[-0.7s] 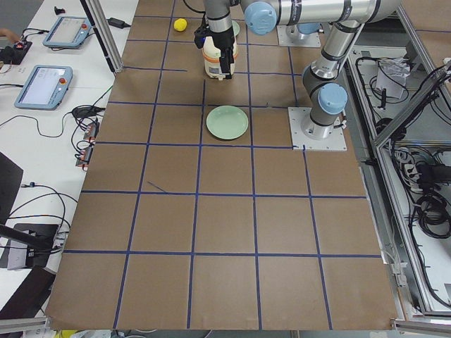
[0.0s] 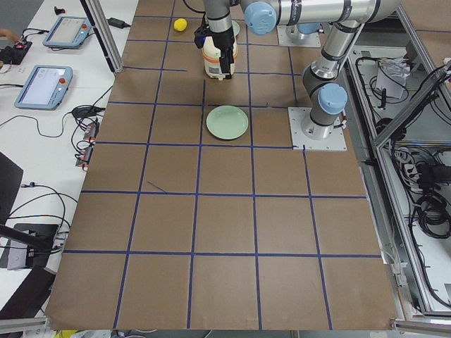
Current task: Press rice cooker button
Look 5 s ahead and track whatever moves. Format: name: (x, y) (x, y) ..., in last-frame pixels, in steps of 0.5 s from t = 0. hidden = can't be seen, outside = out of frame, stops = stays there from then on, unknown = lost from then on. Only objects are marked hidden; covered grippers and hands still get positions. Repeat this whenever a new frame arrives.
white rice cooker lid: (219, 46) (219, 46) (219, 46) (219, 46) (219, 46) (219, 46) (219, 46) (219, 46) (222, 40) (224, 34) (225, 31)

